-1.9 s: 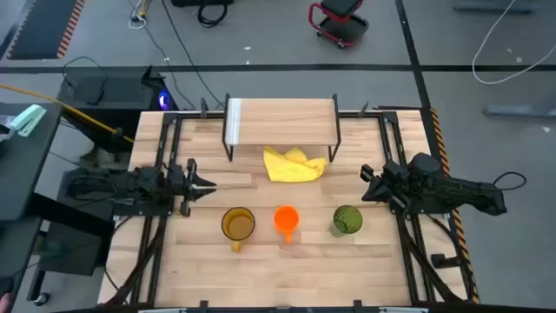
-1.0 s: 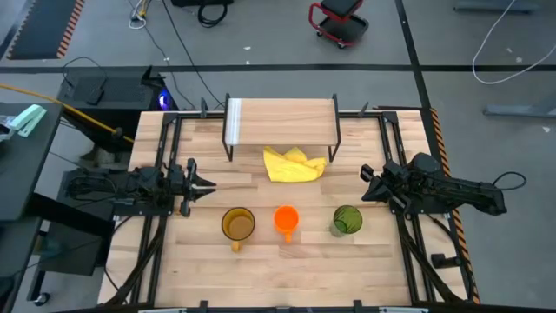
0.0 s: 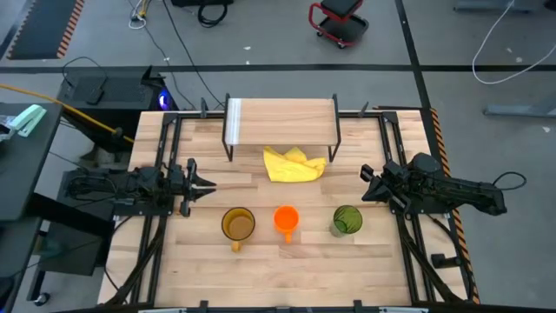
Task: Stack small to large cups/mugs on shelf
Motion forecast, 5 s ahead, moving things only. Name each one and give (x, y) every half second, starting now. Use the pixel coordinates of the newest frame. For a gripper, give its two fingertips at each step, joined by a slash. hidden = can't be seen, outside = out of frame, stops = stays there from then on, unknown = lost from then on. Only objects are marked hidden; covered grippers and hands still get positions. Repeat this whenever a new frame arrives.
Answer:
robot's left gripper: (217, 185)/(216, 189) (211, 178)/(211, 183) (209, 176)/(208, 180) (209, 176)/(208, 181) (204, 176)/(203, 180) (202, 182)/(200, 185) (198, 188)/(195, 192) (215, 185)/(214, 189) (217, 183)/(216, 187) stops
robot's right gripper: (362, 198)/(361, 198) (362, 198)/(361, 198) (364, 177)/(363, 176) (366, 167)/(365, 166) (383, 168)/(382, 167) (385, 162)/(385, 161) (355, 165)/(355, 164) (341, 175)/(341, 174) (349, 188)/(349, 188) (353, 193)/(354, 192) (352, 205)/(353, 203)

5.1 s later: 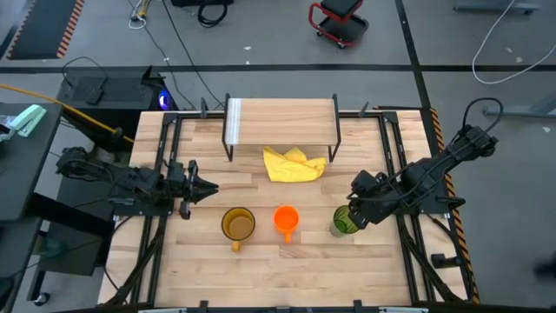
robot's right gripper: (352, 206)/(354, 203) (352, 206)/(355, 203) (353, 210)/(356, 206) (358, 213)/(361, 210) (356, 214)/(358, 211) (352, 201)/(355, 197) (353, 198)/(356, 195) (364, 209)/(367, 206) stops

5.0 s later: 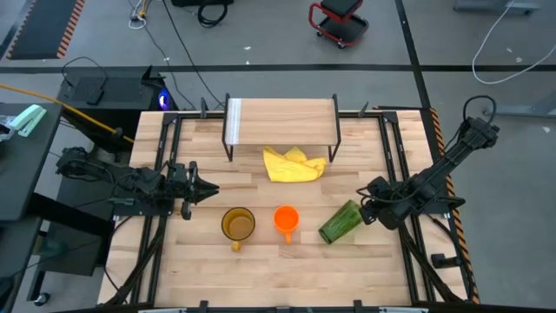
green translucent cup: (341, 222) (341, 222) (344, 223) (346, 223) (346, 223) (345, 223) (345, 223) (342, 218) (334, 210) (328, 203) (324, 200)
robot's left gripper: (220, 187)/(219, 191) (220, 187)/(219, 191) (220, 189)/(220, 193) (236, 203)/(235, 207) (278, 193)/(278, 196) (305, 181)/(305, 183) (316, 182)/(316, 183) (316, 181)/(317, 183) (310, 178)/(312, 180) (307, 185)/(309, 186) (310, 185)/(311, 187)
robot's right gripper: (362, 210)/(366, 207) (359, 213)/(364, 210) (357, 214)/(362, 211) (354, 216)/(359, 212) (354, 217)/(359, 214) (362, 235)/(364, 233) (357, 253)/(358, 253) (358, 243)/(359, 243) (351, 231)/(351, 231) (345, 222)/(345, 222) (341, 220)/(341, 219)

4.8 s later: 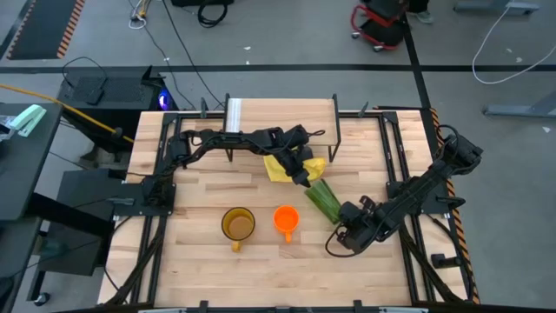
green translucent cup: (325, 201) (323, 199) (321, 197) (320, 197) (325, 196) (332, 195) (337, 203) (340, 213) (341, 214) (339, 213) (335, 211)
robot's left gripper: (309, 185)/(310, 187) (310, 185)/(311, 186) (307, 180)/(308, 181) (307, 176)/(308, 177) (305, 175)/(306, 176) (306, 175)/(306, 176) (306, 175)/(307, 176) (306, 178)/(307, 179) (306, 183)/(307, 184) (308, 190)/(308, 191) (315, 209)/(315, 211)
robot's right gripper: (343, 220)/(343, 220) (340, 219)/(340, 218) (340, 219)/(341, 218) (332, 226)/(332, 226) (330, 221)/(330, 221) (340, 203)/(340, 202) (344, 211)/(344, 211) (348, 221)/(348, 220) (361, 198)/(362, 196) (364, 191)/(368, 187) (359, 188)/(362, 185)

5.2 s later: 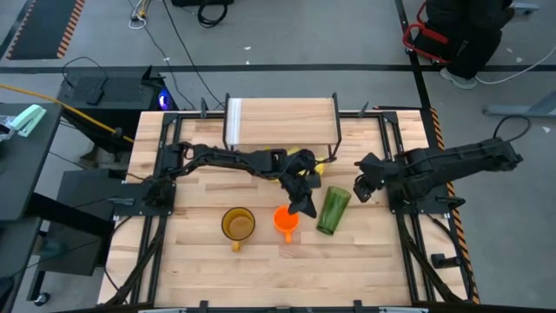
green translucent cup: (334, 210) (328, 208) (323, 206) (319, 205) (320, 200) (322, 195) (326, 191) stops
robot's left gripper: (316, 214)/(316, 216) (315, 189)/(315, 191) (311, 177)/(312, 179) (305, 176)/(306, 179) (305, 175)/(306, 178) (305, 173)/(306, 176) (307, 166)/(308, 169) (306, 174)/(308, 177) (305, 198)/(306, 201) (290, 189)/(291, 193) (285, 186)/(286, 189)
robot's right gripper: (354, 186)/(358, 182) (350, 207)/(352, 203) (329, 234)/(330, 232) (313, 237)/(313, 236) (317, 231)/(317, 230) (326, 221)/(327, 220) (337, 214)/(338, 214) (339, 218)/(339, 217) (337, 209)/(337, 209) (341, 171)/(342, 171) (335, 164)/(335, 164)

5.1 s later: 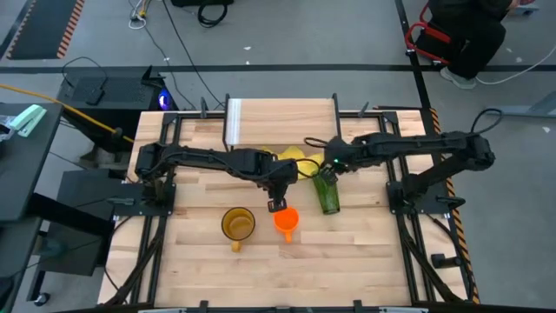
green translucent cup: (327, 190) (327, 190) (327, 190) (335, 201) (342, 206) (346, 208) (350, 210) (351, 210) (347, 210) (339, 210) (332, 210)
robot's left gripper: (282, 186)/(283, 189) (279, 188)/(280, 192) (279, 189)/(280, 192) (278, 189)/(279, 192) (279, 188)/(280, 192) (280, 191)/(281, 195) (281, 191)/(282, 194) (284, 190)/(285, 194) (292, 190)/(293, 194) (295, 189)/(296, 192) (296, 181)/(297, 185)
robot's right gripper: (331, 164)/(331, 164) (323, 163)/(323, 162) (322, 165)/(322, 165) (325, 178)/(325, 178) (351, 173)/(351, 173) (371, 184)/(371, 184) (373, 207)/(373, 207) (372, 207)/(373, 207) (367, 192)/(367, 192) (354, 185)/(354, 185) (339, 182)/(340, 182)

